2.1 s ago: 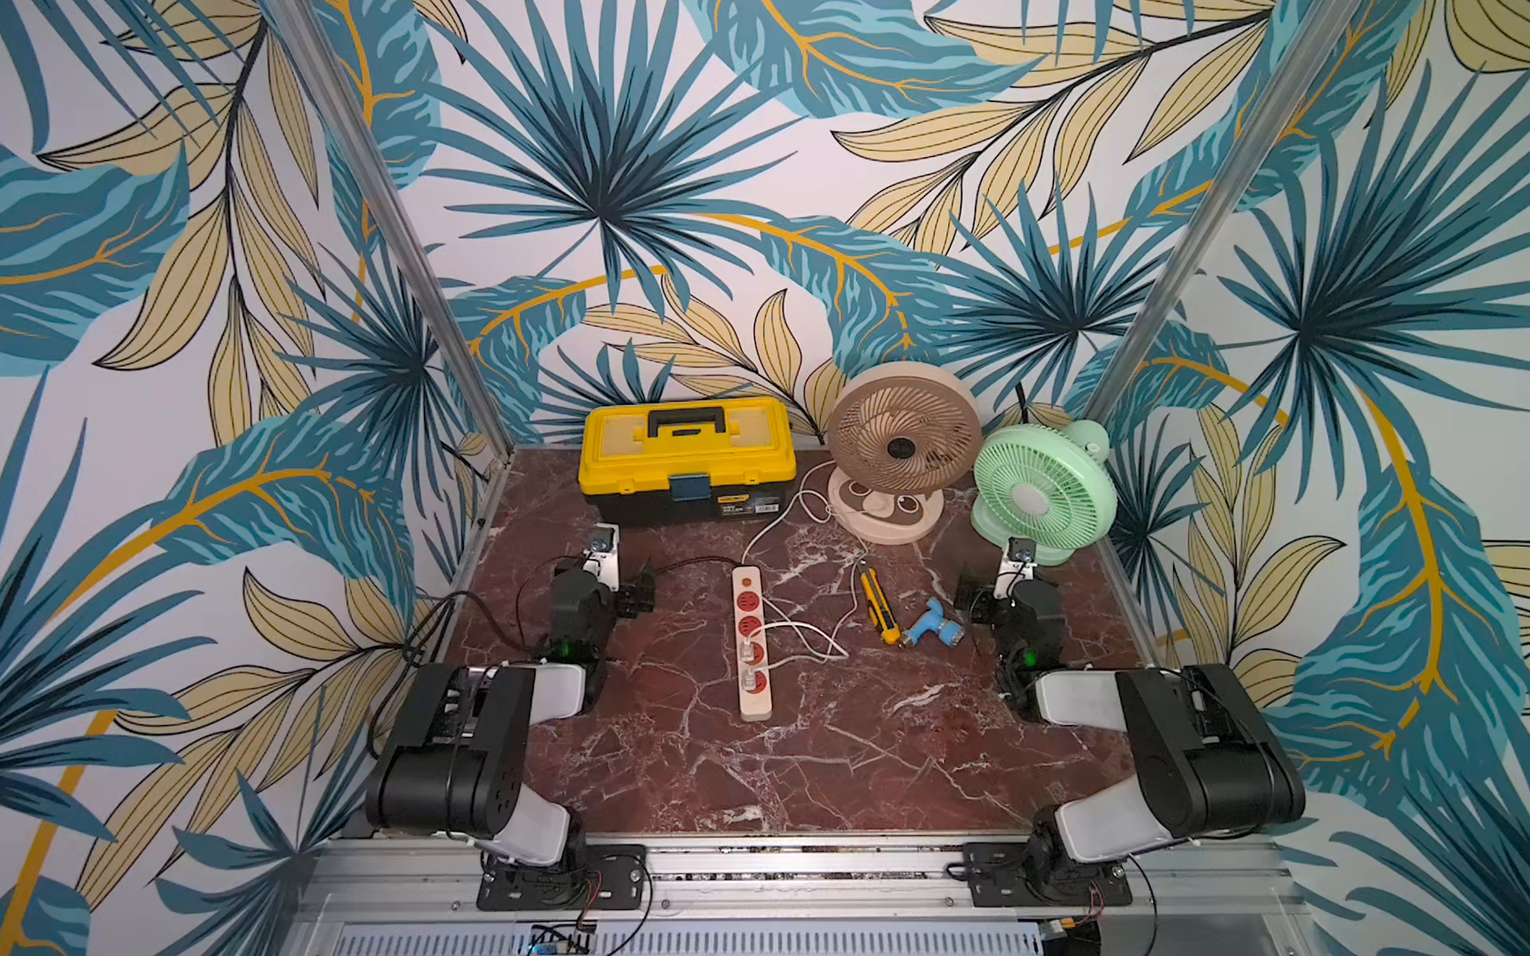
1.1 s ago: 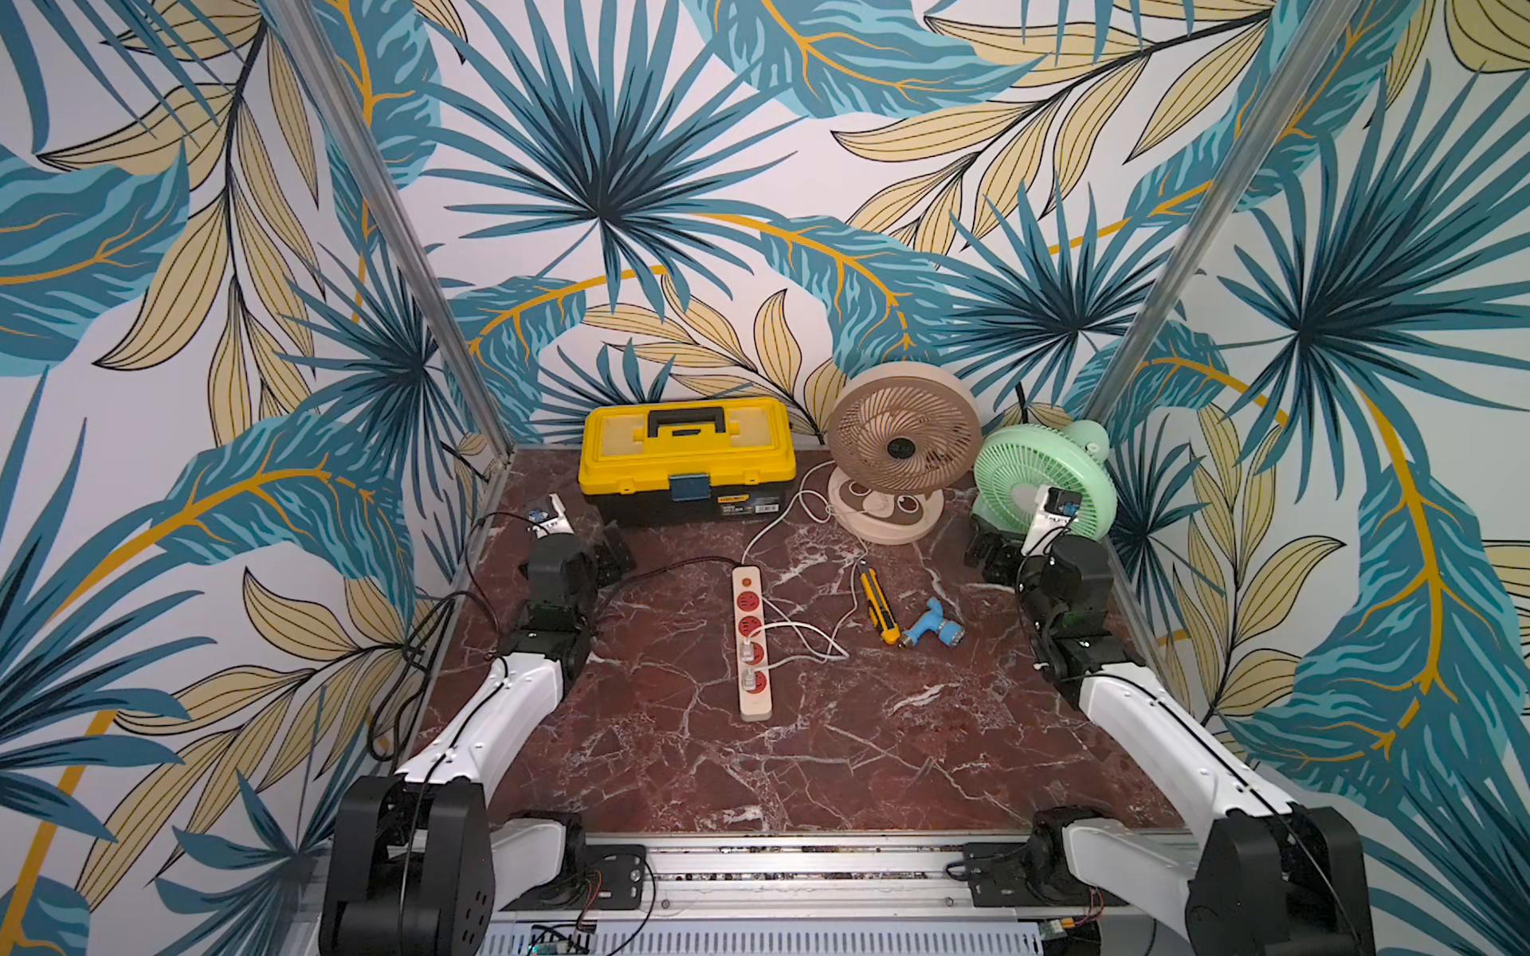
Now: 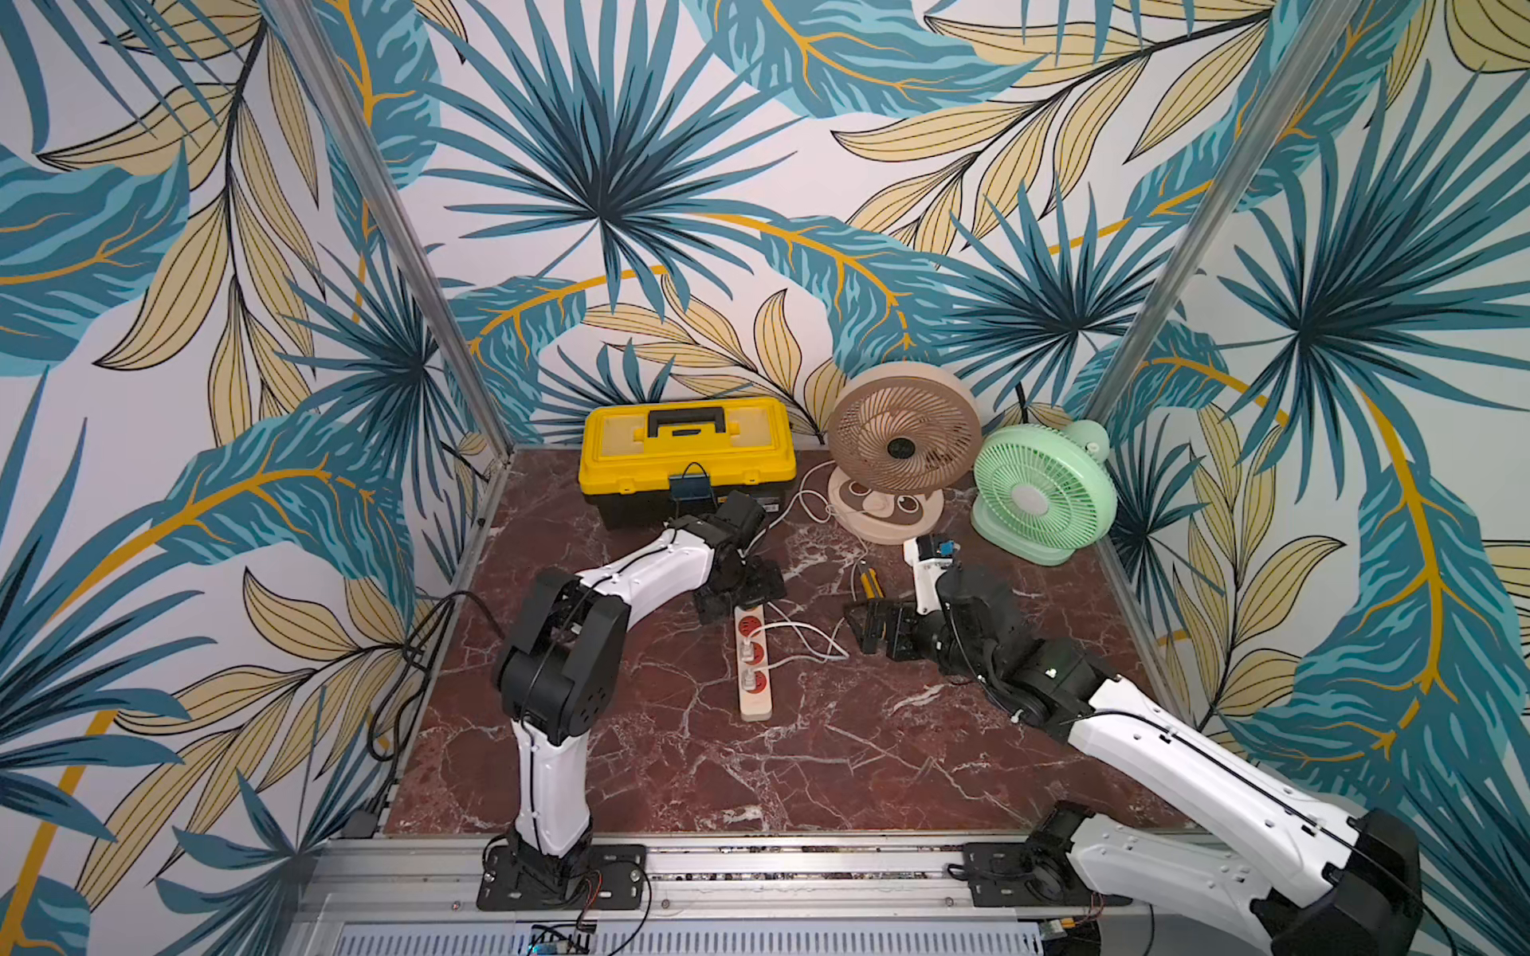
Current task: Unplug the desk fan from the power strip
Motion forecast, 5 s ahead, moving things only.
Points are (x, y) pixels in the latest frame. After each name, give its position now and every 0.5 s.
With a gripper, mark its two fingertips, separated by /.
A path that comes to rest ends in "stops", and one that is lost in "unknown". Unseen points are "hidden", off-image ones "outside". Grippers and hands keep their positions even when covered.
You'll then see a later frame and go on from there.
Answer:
right gripper: (861, 650)/(846, 607) (807, 684)/(795, 641) (765, 724)/(753, 681) (751, 727)/(740, 688) (744, 717)/(735, 686) (746, 695)/(741, 672) stops

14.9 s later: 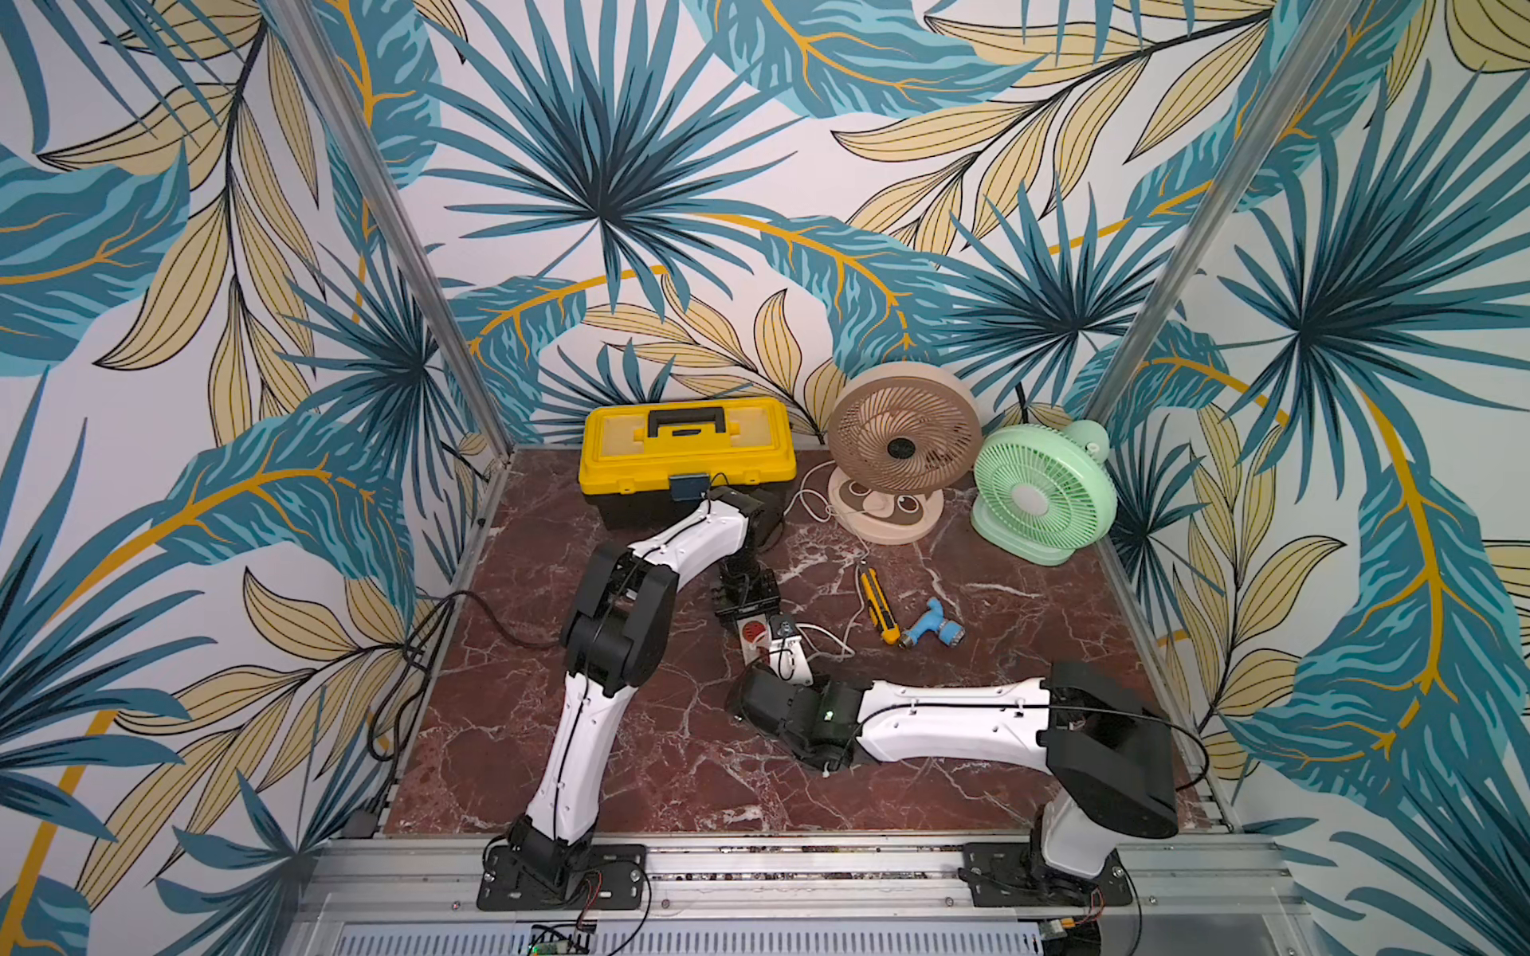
right gripper: (746, 715)/(741, 695) (770, 707)/(765, 688) (844, 715)/(839, 695) (868, 638)/(863, 621) (813, 526)/(810, 509) (830, 550)/(830, 533) (834, 556)/(832, 540) (834, 563)/(832, 532) (828, 586)/(824, 545) (803, 652)/(794, 609) (779, 685)/(765, 646)

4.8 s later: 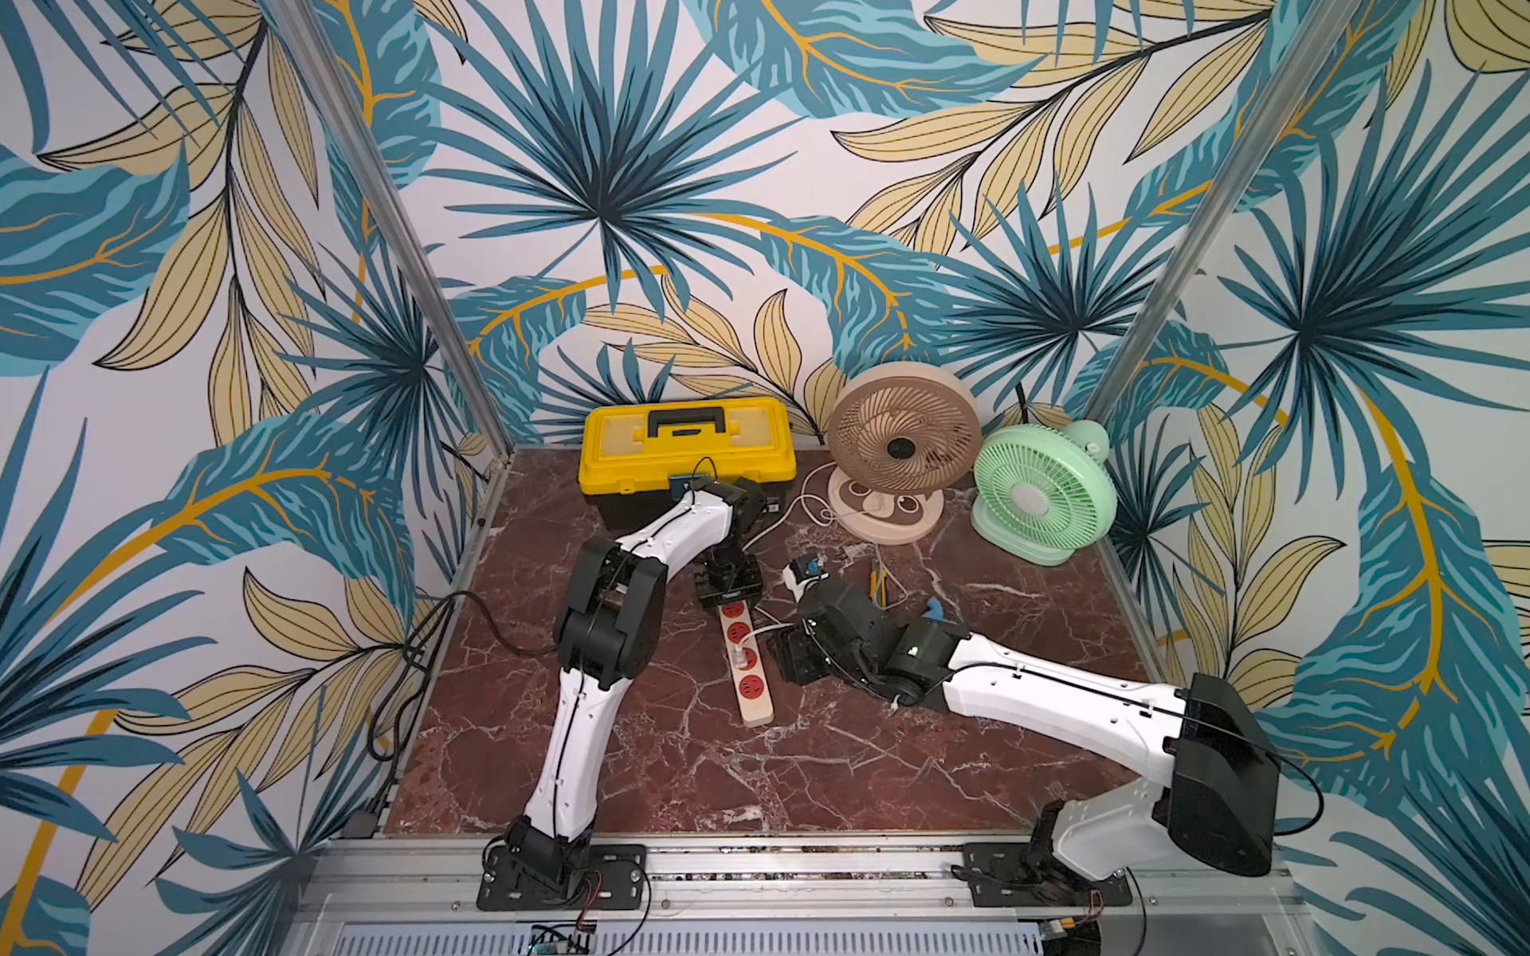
right gripper: (789, 681)/(774, 641) (763, 690)/(750, 653) (744, 690)/(734, 659) (740, 677)/(734, 654) stops

